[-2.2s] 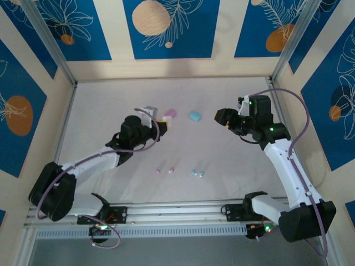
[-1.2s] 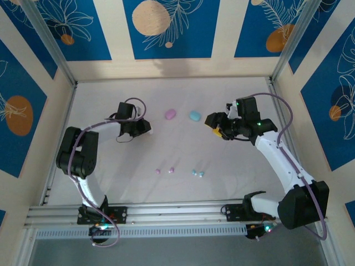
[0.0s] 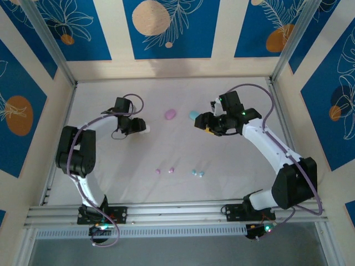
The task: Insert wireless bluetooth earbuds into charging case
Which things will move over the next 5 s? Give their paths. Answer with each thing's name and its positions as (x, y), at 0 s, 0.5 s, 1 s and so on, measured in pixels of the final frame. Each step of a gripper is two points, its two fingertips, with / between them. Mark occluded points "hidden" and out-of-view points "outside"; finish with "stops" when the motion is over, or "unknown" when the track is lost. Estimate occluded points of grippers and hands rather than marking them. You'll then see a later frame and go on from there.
robot's left gripper: (135, 129)/(143, 127) (141, 118)/(149, 118) (165, 111)/(173, 117) (169, 111)/(176, 119) (169, 113)/(175, 120) (169, 112)/(175, 118) (168, 108)/(174, 116) (167, 109)/(174, 118) (168, 113)/(173, 120) (169, 112)/(173, 119) (170, 120)/(173, 124)
robot's right gripper: (200, 122)/(210, 126) (190, 113)/(200, 114) (208, 117)/(219, 122) (223, 121)/(234, 126) (223, 124)/(234, 131) (221, 125)/(232, 132) (220, 125)/(230, 132) (220, 125)/(230, 132) (219, 125)/(229, 132) (218, 125)/(228, 132) (217, 127)/(227, 134)

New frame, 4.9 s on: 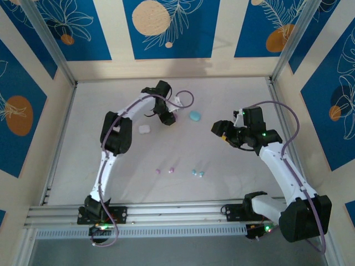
purple charging case: (172, 117) (175, 122) (179, 126) (180, 127) (183, 122) (186, 113) (182, 109) (180, 108) (181, 112) (182, 116) (183, 120)
robot's left gripper: (170, 117)/(173, 122) (174, 121)/(176, 127) (178, 123)/(180, 130) (178, 125)/(180, 132) (176, 120)/(180, 134) (170, 106)/(177, 118) (176, 100)/(181, 114) (180, 105)/(182, 110) (181, 111)/(182, 117) (181, 115)/(182, 120) (182, 117)/(183, 123)
robot's right gripper: (218, 126)/(227, 133) (210, 125)/(217, 131) (186, 115)/(192, 118) (181, 122)/(186, 124) (184, 118)/(187, 120) (191, 103)/(192, 106) (186, 99)/(186, 102) (183, 100)/(183, 103) (194, 109)/(199, 105) (190, 123)/(193, 112) (187, 121)/(191, 111)

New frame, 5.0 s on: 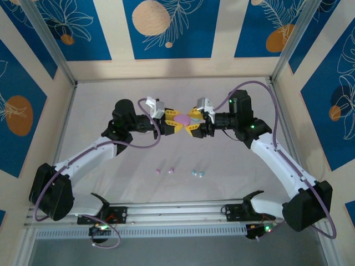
robot's right gripper: (187, 121)/(191, 110) (187, 119)/(189, 112) (190, 114)/(192, 109) (190, 115)/(192, 109) (190, 113)/(192, 108) (190, 112)/(192, 107) (190, 112)/(192, 107) (190, 112)/(192, 107) (190, 113)/(192, 108) (190, 114)/(193, 107) (191, 105)/(197, 99)

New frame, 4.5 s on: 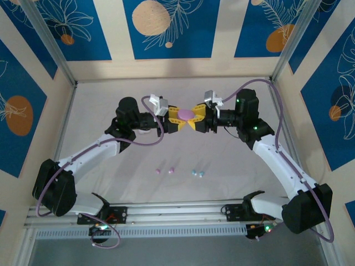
purple charging case: (186, 115) (185, 113) (182, 112) (168, 108) (161, 109) (160, 111) stops
purple earbud: (171, 170) (171, 170) (171, 170) (171, 170) (171, 170) (171, 170) (170, 170) (167, 169) stops
robot's left gripper: (185, 114)/(186, 121) (185, 115)/(186, 121) (182, 114)/(184, 120) (165, 109)/(169, 114) (159, 111)/(163, 116) (158, 112)/(162, 117) stops
robot's right gripper: (190, 114)/(193, 106) (191, 104)/(197, 98) (196, 96)/(203, 92) (205, 119)/(210, 120) (178, 157)/(185, 159) (173, 165)/(179, 167) (172, 166)/(177, 167) (168, 163)/(172, 164) (164, 161)/(170, 162) stops

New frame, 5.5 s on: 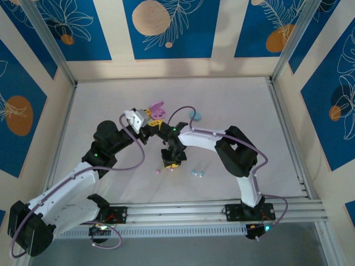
purple charging case: (158, 111) (157, 111) (156, 110) (156, 110) (157, 111) (162, 113) (169, 116) (172, 118) (174, 118) stops
purple earbud: (171, 168) (174, 169) (177, 169) (177, 169) (180, 164) (183, 151) (187, 135) (189, 127) (187, 124) (186, 122) (183, 123)
robot's left gripper: (156, 113)/(160, 118) (154, 112)/(159, 117) (154, 112)/(159, 117) (154, 112)/(159, 117) (154, 112)/(159, 117) (158, 113)/(163, 118) (167, 116)/(171, 122) (172, 120)/(175, 125) (173, 119)/(176, 125) stops
robot's right gripper: (171, 162)/(174, 161) (175, 162)/(180, 161) (176, 163)/(181, 161) (176, 163)/(181, 162) (179, 163)/(183, 162) (185, 131)/(187, 132) (188, 123)/(188, 124) (187, 117)/(187, 119) (185, 115)/(186, 117) stops

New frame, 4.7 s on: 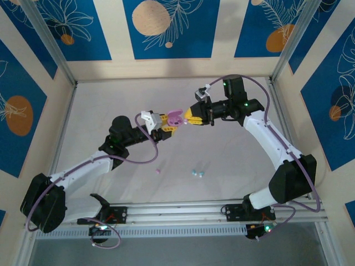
purple charging case: (175, 119) (177, 118) (177, 118) (177, 117) (177, 117) (177, 117) (177, 117) (177, 116) (173, 112) (163, 105) (153, 101)
purple earbud: (185, 121) (182, 124) (179, 123) (176, 121) (175, 120) (174, 120) (174, 120) (175, 120) (171, 115) (162, 108) (152, 105)
robot's left gripper: (174, 119)/(177, 125) (175, 119)/(178, 125) (176, 118)/(178, 124) (177, 117)/(179, 123) (177, 118)/(180, 123) (177, 118)/(180, 123) (177, 117)/(180, 123) (177, 117)/(180, 122) (175, 113)/(178, 119) (160, 107)/(165, 111) (150, 104)/(156, 109)
robot's right gripper: (184, 113)/(185, 115) (182, 115)/(184, 117) (179, 113)/(181, 114) (177, 111)/(179, 112) (176, 109)/(178, 110) (176, 109)/(179, 110) (177, 109)/(180, 110) (178, 109)/(182, 110) (180, 108)/(187, 109) (200, 133)/(206, 135) (168, 155)/(175, 155)

